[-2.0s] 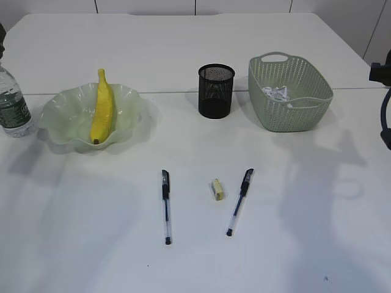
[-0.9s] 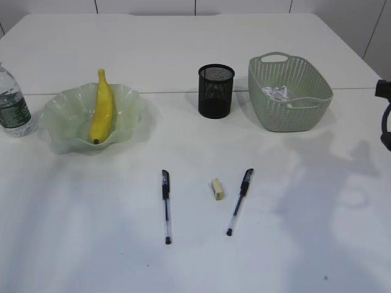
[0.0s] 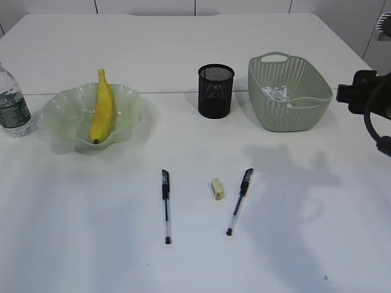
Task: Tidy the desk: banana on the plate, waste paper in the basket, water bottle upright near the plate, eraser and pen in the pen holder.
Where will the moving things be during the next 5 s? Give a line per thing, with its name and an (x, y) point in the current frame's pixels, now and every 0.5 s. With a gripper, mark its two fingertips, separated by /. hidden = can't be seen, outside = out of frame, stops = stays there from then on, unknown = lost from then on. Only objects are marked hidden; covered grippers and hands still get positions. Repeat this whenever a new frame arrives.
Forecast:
robot's right gripper: (363, 91)/outside (372, 95)/outside (379, 100)/outside (379, 104)/outside (385, 110)/outside outside outside outside outside outside (293, 126)/(333, 123)

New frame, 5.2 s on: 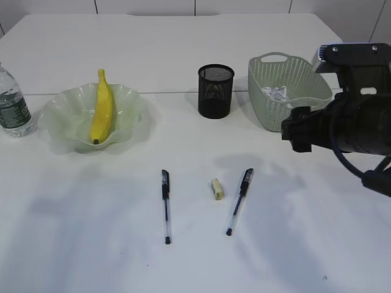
robot's right gripper: (283, 133)/(322, 129) (265, 140)/(301, 136) (223, 144)/(255, 139) (220, 145)/(252, 140) (218, 131)/(250, 124) (204, 144)/(234, 138) (211, 145)/(239, 142) (214, 167)/(241, 165) (213, 160)/(241, 158) (214, 155)/(244, 154) (203, 174)/(234, 171)

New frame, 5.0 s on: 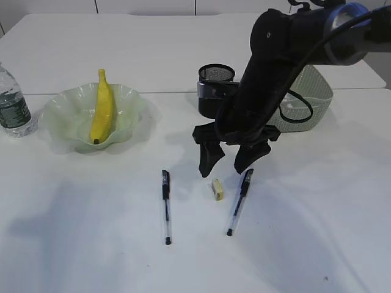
robot's right gripper: (203, 174)/(234, 171) (205, 173)/(235, 170) (204, 183)/(234, 180) (203, 188)/(233, 185) (202, 186)/(231, 183) (203, 186)/(232, 183) (203, 184)/(232, 181) (201, 183)/(229, 179) (197, 180)/(225, 177) (198, 183)/(227, 181) (203, 190)/(232, 185)

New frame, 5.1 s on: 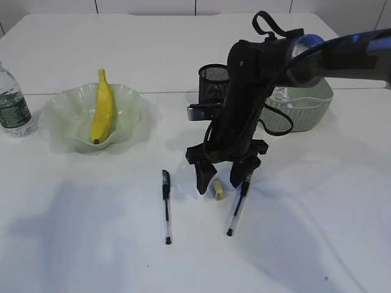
small yellow eraser: (218, 189) (218, 189) (218, 189) (218, 189) (218, 189) (218, 189) (218, 190) (222, 189) (210, 154) (194, 116) (193, 68)
robot's right gripper: (201, 191)/(230, 186) (207, 192)/(235, 184) (209, 192)/(232, 185) (206, 192)/(229, 186) (202, 193)/(225, 186) (201, 199)/(223, 193) (206, 197)/(219, 194) (216, 195)/(221, 193) (204, 162)/(208, 161) (189, 121)/(193, 120) (189, 68)/(193, 67)

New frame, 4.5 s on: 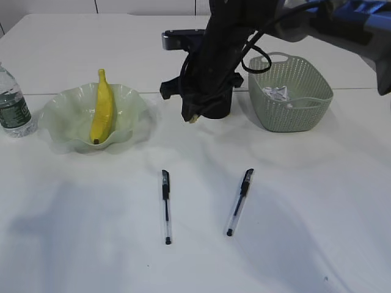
small yellow eraser: (194, 115) (193, 68) (204, 66) (214, 64) (217, 66) (216, 67) hidden hidden hidden hidden hidden
robot's right gripper: (188, 119)/(192, 118) (190, 66)/(194, 66) (218, 40)/(222, 40) (217, 53)/(220, 53) (215, 62)/(219, 61) (214, 65)/(219, 64) (211, 65)/(222, 64) (211, 39)/(222, 39) (228, 12)/(241, 11) (231, 6)/(245, 7) outside

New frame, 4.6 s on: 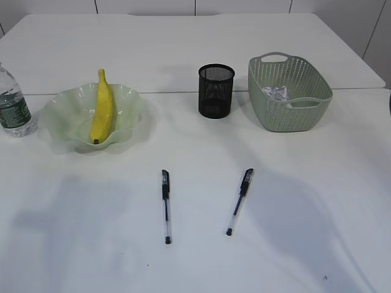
robot's right gripper: outside outside outside outside (315, 88)/(330, 84) (264, 124)/(280, 126) (250, 155)/(274, 160) (240, 159)/(263, 165) (238, 151)/(260, 158) (239, 148)/(261, 156) (235, 168)/(258, 176)

